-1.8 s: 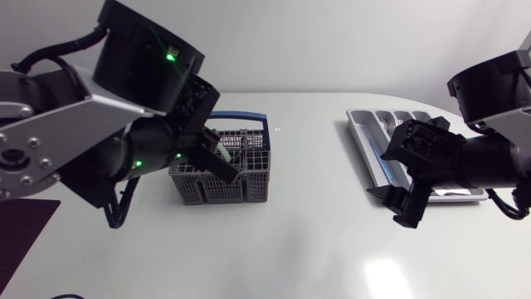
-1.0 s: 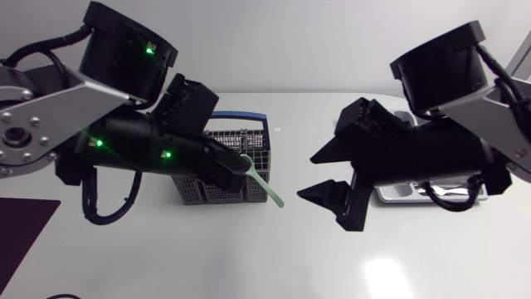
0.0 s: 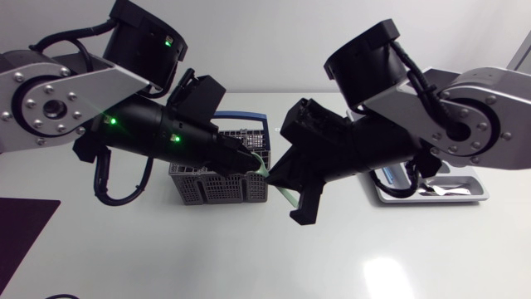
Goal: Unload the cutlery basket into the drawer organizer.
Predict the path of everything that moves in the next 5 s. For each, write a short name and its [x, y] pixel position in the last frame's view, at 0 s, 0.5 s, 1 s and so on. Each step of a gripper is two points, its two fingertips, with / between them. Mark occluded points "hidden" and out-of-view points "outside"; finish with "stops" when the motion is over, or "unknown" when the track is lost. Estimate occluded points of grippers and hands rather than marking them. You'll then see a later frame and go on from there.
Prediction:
light green plastic spoon: [275, 180] [313, 185] [351, 190] [387, 193] [419, 191] [445, 190] [445, 190] [446, 190] hidden hidden [446, 190]
robot's left gripper: [258, 174]/[259, 174] [258, 172]/[259, 173] [220, 129]/[221, 129] [233, 157]/[233, 158] [226, 151]/[255, 175] [227, 154]/[254, 176] [231, 153]/[250, 169] [231, 159]/[238, 166] [235, 158]/[237, 159] [233, 156]/[234, 156] [233, 142]/[234, 142]
robot's right gripper: [266, 184]/[267, 181] [263, 191]/[263, 191] [322, 201]/[322, 201] [394, 186]/[394, 186] [438, 187]/[438, 187] [445, 193]/[445, 184] [442, 187]/[444, 160] [416, 179]/[420, 144] [399, 189]/[402, 153] [397, 198]/[399, 162] [390, 200]/[393, 162]

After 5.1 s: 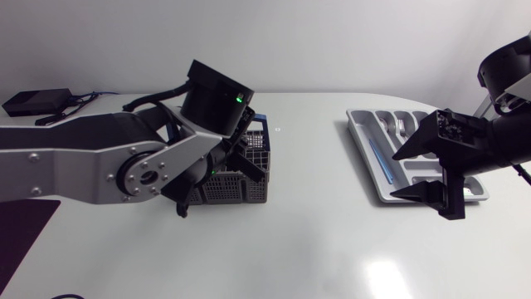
metal spoon: hidden [230, 146] [244, 148] [267, 160] [272, 160] [276, 163] [334, 171] [392, 179] [450, 188] stops
robot's left gripper: [233, 141]/[233, 141] [222, 118]/[222, 118] [234, 134]/[235, 134] [252, 142]/[252, 142] [260, 144]/[260, 144] [252, 136]/[252, 136] [212, 99]/[212, 99] [172, 113]/[172, 113] [140, 125]/[140, 125] [124, 139]/[124, 139] [115, 151]/[115, 152]
robot's right gripper: [390, 200]/[392, 162] [380, 199]/[384, 157] [323, 193]/[333, 149] [270, 189]/[281, 158] [260, 166]/[262, 161] [264, 169]/[264, 169] [317, 194]/[317, 194] [404, 191]/[404, 191] [441, 193]/[441, 193] [445, 192]/[446, 191] [443, 191]/[445, 172]

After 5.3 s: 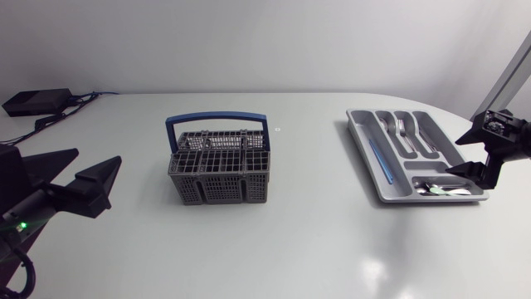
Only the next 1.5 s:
robot's left gripper: [104, 160]/[104, 160] [96, 182]/[96, 182] [72, 186]/[117, 189] [71, 186]/[117, 189]
robot's right gripper: [443, 175]/[454, 146] [442, 159]/[483, 135] [444, 170]/[498, 151] [435, 182]/[491, 171]

